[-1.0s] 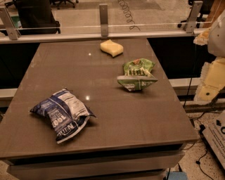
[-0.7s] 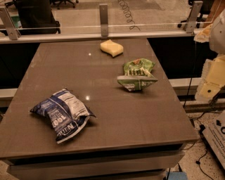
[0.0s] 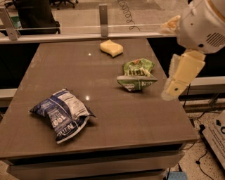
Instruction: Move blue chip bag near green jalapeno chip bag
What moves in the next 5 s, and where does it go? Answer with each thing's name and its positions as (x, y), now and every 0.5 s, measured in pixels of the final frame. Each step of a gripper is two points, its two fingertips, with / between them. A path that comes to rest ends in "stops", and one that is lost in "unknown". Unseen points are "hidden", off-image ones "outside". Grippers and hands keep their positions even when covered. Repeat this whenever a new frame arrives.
blue chip bag: (63, 114) (63, 114) (63, 114) (63, 114) (63, 114) (63, 114) (63, 111) (64, 106) (64, 102) (77, 87) (90, 74)
robot gripper: (166, 98)/(159, 31) (140, 115)/(132, 44) (114, 131)/(105, 58) (104, 133)/(95, 60) (82, 135)/(70, 69) (75, 136)/(61, 77) (72, 131)/(61, 85) (73, 123)/(65, 93) (73, 115)/(70, 101) (84, 94)/(82, 84) (96, 79)/(94, 71)

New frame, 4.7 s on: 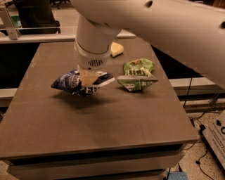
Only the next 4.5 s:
blue chip bag: (82, 82) (94, 71) (106, 59) (108, 64) (109, 68) (108, 68) (107, 69) stops
robot gripper: (88, 88)/(86, 79) (100, 75)/(98, 67) (111, 62)/(109, 54) (115, 68)/(113, 59) (117, 75)/(115, 66) (117, 77)/(114, 65) (118, 83)/(108, 58) (120, 86)/(103, 48) (124, 84)/(106, 39) (132, 81)/(115, 28)

